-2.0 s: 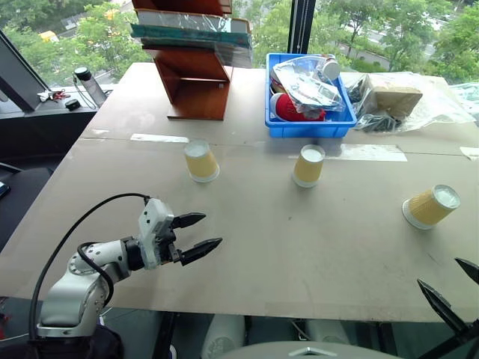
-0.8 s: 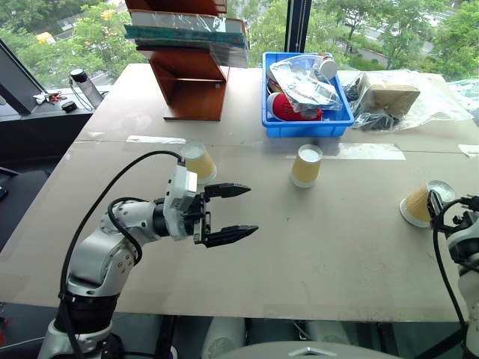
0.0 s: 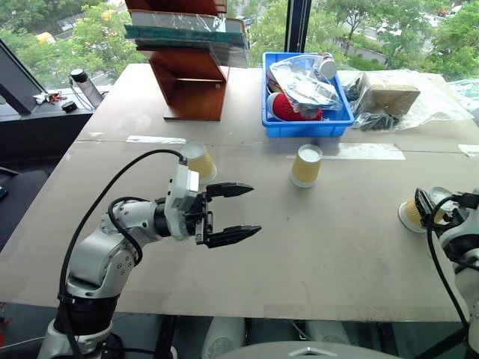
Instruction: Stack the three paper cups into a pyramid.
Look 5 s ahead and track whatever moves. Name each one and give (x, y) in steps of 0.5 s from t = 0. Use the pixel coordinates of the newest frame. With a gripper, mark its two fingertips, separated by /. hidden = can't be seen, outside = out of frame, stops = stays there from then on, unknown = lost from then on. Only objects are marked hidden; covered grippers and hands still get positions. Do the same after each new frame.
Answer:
yellow paper cup: (426, 210) (426, 210) (426, 210) (416, 209) (360, 211) (309, 217) (314, 215) stops
left gripper: (254, 188)/(262, 227) (256, 188)/(264, 228) (257, 189)/(265, 228) (257, 191)/(265, 230) (248, 198)/(257, 236) (240, 204)/(250, 241) (240, 203)/(250, 241) (243, 191)/(255, 226) (264, 166)/(280, 193) (296, 153)/(311, 173) (314, 150)/(326, 165)
right gripper: (417, 188)/(452, 194) (414, 194)/(449, 197) (417, 195)/(447, 196) (413, 198)/(432, 195) (354, 205)/(371, 192) (302, 215)/(317, 195) (304, 215)/(321, 192) (311, 217)/(332, 189) (339, 226)/(370, 192) (373, 242)/(412, 208) (385, 251)/(427, 218)

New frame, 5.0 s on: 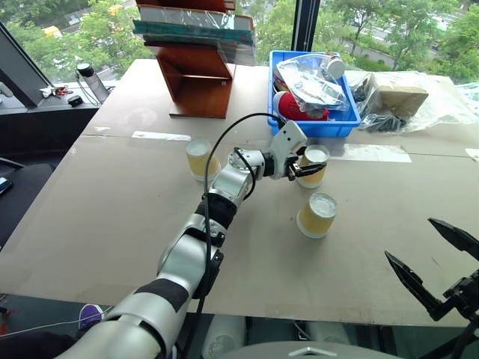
yellow paper cup: (313, 166) (276, 165) (275, 203) (278, 204) (279, 206) (281, 208) (283, 209) (284, 210) (288, 210) (284, 210) (284, 210)
left gripper: (314, 150)/(326, 165) (274, 147)/(286, 165) (274, 180)/(284, 205) (278, 181)/(288, 215) (284, 184)/(294, 217) (290, 188)/(301, 220) (291, 192)/(299, 221) (283, 196)/(289, 220) (288, 196)/(294, 220) (245, 192)/(254, 221) (220, 174)/(233, 194)
right gripper: (385, 251)/(427, 218) (378, 259)/(415, 223) (363, 258)/(391, 215) (361, 261)/(388, 218) (359, 257)/(388, 216) (359, 255)/(387, 214) (357, 254)/(385, 213) (354, 254)/(382, 212) (355, 256)/(383, 215) (353, 258)/(381, 217) (351, 255)/(379, 215)

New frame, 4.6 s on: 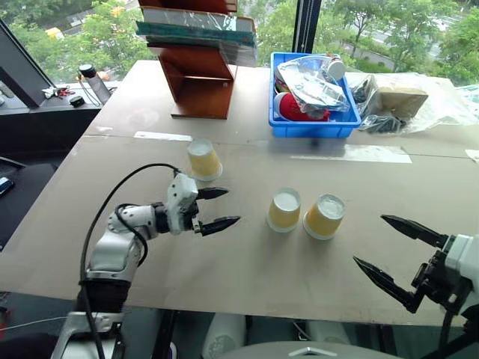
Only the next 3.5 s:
yellow paper cup: (204, 160) (204, 160) (204, 160) (260, 145) (301, 175) (318, 187) (321, 192) (321, 192)
left gripper: (229, 191)/(241, 217) (218, 169)/(230, 188) (207, 148)/(220, 158) (262, 122)/(274, 142) (307, 152)/(317, 178) (329, 162)/(335, 196) (285, 177)/(288, 209) (231, 189)/(240, 215)
right gripper: (352, 257)/(380, 216) (351, 255)/(378, 215) (350, 254)/(376, 214) (351, 254)/(378, 215) (366, 274)/(398, 237) (381, 280)/(417, 243) (393, 277)/(427, 242) (404, 275)/(436, 240)

